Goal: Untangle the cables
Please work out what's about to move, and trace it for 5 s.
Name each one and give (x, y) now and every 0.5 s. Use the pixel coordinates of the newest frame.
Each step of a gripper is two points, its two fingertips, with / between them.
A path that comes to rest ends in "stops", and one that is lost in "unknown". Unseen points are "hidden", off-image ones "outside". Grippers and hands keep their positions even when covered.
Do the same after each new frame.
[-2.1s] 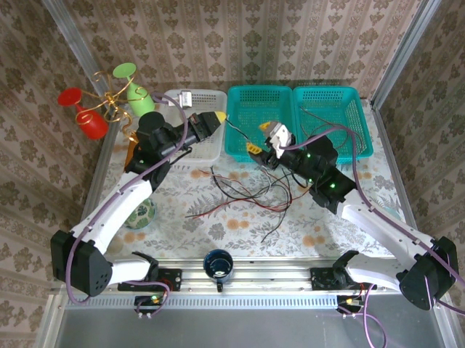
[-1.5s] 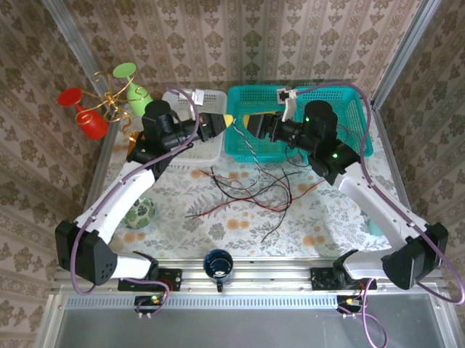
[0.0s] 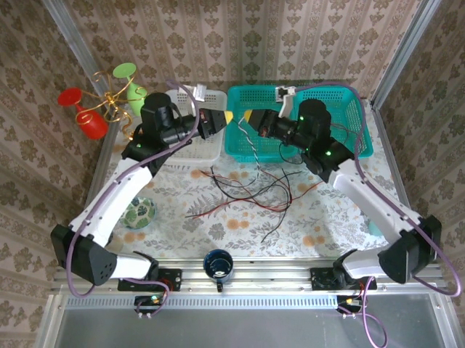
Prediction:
white cable: (252, 155) (274, 128) (276, 116) (280, 107) (287, 97) (301, 94) (331, 109) (343, 120) (316, 103) (288, 86) (268, 99)
black cable: (251, 155) (270, 129) (266, 118) (245, 114) (221, 111) (188, 119) (152, 151) (146, 176) (159, 178) (171, 180) (179, 181)
robot's left gripper: (231, 115)/(231, 115) (229, 98)/(229, 98) (211, 100)/(211, 100) (169, 93)/(169, 93) (129, 93)/(129, 93) (107, 117)/(107, 117) (102, 127)/(102, 127) (124, 120)/(124, 120) (142, 124)/(142, 123) (146, 128)/(146, 128) (151, 131)/(151, 131)
robot's right gripper: (247, 113)/(247, 113) (283, 85)/(283, 85) (302, 81)/(303, 81) (340, 77)/(341, 77) (363, 64)/(364, 64) (368, 60)/(369, 61) (385, 68)/(386, 68) (373, 65)/(374, 65) (319, 8)/(319, 9) (289, 18)/(290, 18) (278, 35)/(278, 35)

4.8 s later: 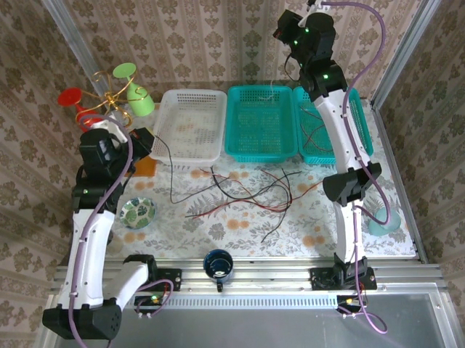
white cable: (272, 76) (263, 125) (259, 138) stops
black cable: (179, 181) (180, 181) (180, 174) (174, 140) (173, 116) (172, 91) (177, 87) (186, 99) (193, 120) (198, 138) (198, 137)
robot's left gripper: (150, 131)/(150, 131) (152, 131)/(152, 131) (156, 129)/(156, 129) (149, 77)/(149, 77) (135, 4)/(135, 4) outside outside (178, 55)/(179, 55) (202, 130)/(202, 130) (192, 136)/(197, 136) (191, 122)/(207, 127)
robot's right gripper: (286, 13)/(286, 13) (262, 111)/(263, 112) (254, 124)/(267, 126) (260, 94)/(279, 97) (264, 110)/(283, 112) (271, 106)/(290, 109) (271, 106)/(290, 109) (273, 109)/(292, 113) (277, 110)/(295, 114) (278, 112)/(296, 116) (282, 124)/(301, 128)

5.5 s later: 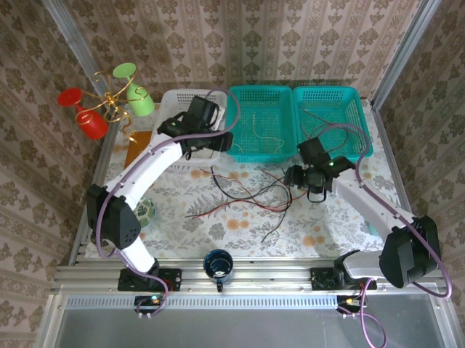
black cable: (259, 198) (259, 198) (259, 198) (258, 197) (258, 196) (257, 192) (256, 187) (257, 187) (260, 192) (261, 199) (260, 209)
black cable: (251, 187) (251, 187) (251, 187) (251, 187) (251, 186) (248, 182) (246, 177) (247, 177) (252, 182) (255, 190) (254, 200)
robot's left gripper: (210, 136)/(227, 140) (222, 157)/(238, 160) (223, 157)/(238, 160) (222, 157)/(238, 160) (222, 156)/(238, 159) (227, 147)/(243, 150) (245, 146)/(258, 148) (251, 152)/(265, 153) (255, 161)/(269, 161) (261, 175)/(275, 175) (263, 186)/(276, 186)
robot's right gripper: (290, 180)/(305, 184) (289, 196)/(298, 199) (285, 198)/(292, 200) (287, 197)/(287, 197) (287, 198)/(287, 198) (285, 182)/(286, 182) (279, 175)/(279, 175) (275, 171)/(276, 171) (277, 183)/(278, 183) (279, 184)/(279, 184) (281, 187)/(282, 187)

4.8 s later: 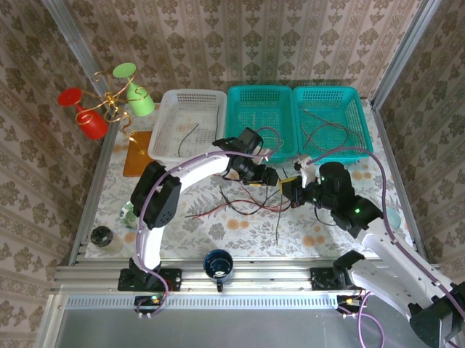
black cable: (262, 207) (259, 212) (261, 217) (262, 220) (262, 216) (278, 194) (299, 168) (320, 141) (322, 137) (322, 139) (322, 143)
black cable: (256, 199) (251, 201) (251, 203) (251, 204) (247, 202) (227, 171) (204, 135) (180, 98) (188, 105) (192, 123) (191, 136)
robot's left gripper: (262, 184)/(275, 185) (263, 189)/(277, 190) (264, 199)/(277, 201) (269, 196)/(279, 198) (269, 195)/(270, 195) (249, 141)/(249, 141) (193, 109)/(193, 109) (178, 82)/(178, 82) (190, 79)/(190, 79) (193, 118)/(193, 118) (195, 142)/(196, 142)
robot's right gripper: (280, 184)/(280, 183) (287, 200)/(288, 199) (294, 214)/(295, 214) (295, 215)/(295, 215) (295, 212)/(296, 212) (300, 178)/(300, 178) (332, 152)/(332, 153) (340, 131)/(341, 131) (345, 126)/(346, 126) (347, 129)/(348, 129) (346, 133)/(347, 133)

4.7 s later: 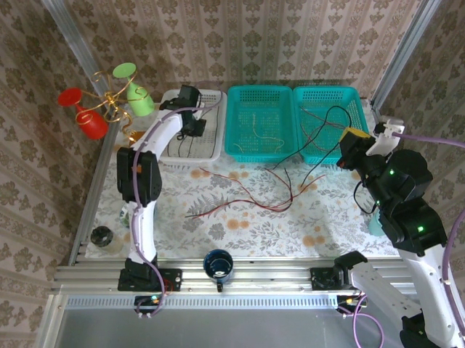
black cable: (322, 140) (322, 146) (299, 132) (249, 106) (204, 100) (191, 124) (192, 136) stops
black cable: (192, 130) (190, 139) stops
robot's left gripper: (195, 132)/(195, 132) (191, 140)/(203, 142) (193, 112)/(208, 115) (194, 133)/(211, 137) (178, 147)/(195, 149) (174, 152)/(192, 154) (176, 155)/(194, 156) (190, 170)/(205, 172) (187, 206)/(202, 208) (187, 218)/(202, 218) (183, 217)/(193, 217)
robot's right gripper: (347, 129)/(347, 129) (345, 134)/(346, 134) (318, 117)/(319, 118) (267, 84)/(268, 84) (210, 76)/(211, 76) (201, 119)/(202, 119) (197, 113)/(211, 113) (224, 112)/(242, 112) (264, 168)/(281, 169) (263, 175)/(279, 178) (261, 177)/(276, 180)

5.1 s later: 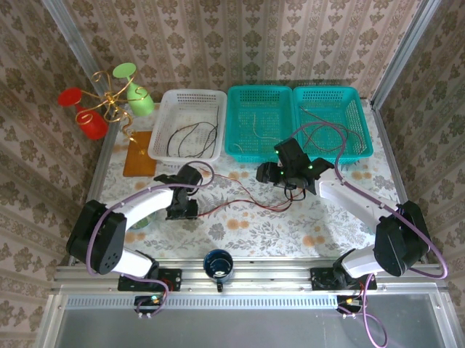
twisted red and black cable pair: (253, 202) (254, 201) (255, 200) (256, 201) (256, 201) (257, 201) (259, 203) (263, 209) stops
robot's left gripper: (182, 216)/(191, 216) (181, 219)/(192, 220) (188, 217)/(197, 219) (195, 209)/(203, 213) (194, 209)/(202, 212) (195, 210)/(204, 214) (201, 213)/(208, 216) (204, 215)/(212, 219) (206, 216)/(213, 219) (208, 216)/(217, 221) (214, 219)/(214, 219)
robot's right gripper: (260, 176)/(276, 179) (259, 175)/(275, 179) (259, 175)/(275, 179) (259, 174)/(275, 178) (260, 172)/(276, 176) (260, 172)/(276, 176) (260, 172)/(276, 176) (260, 172)/(276, 176) (260, 172)/(276, 176) (261, 170)/(277, 174) (266, 168)/(282, 172)

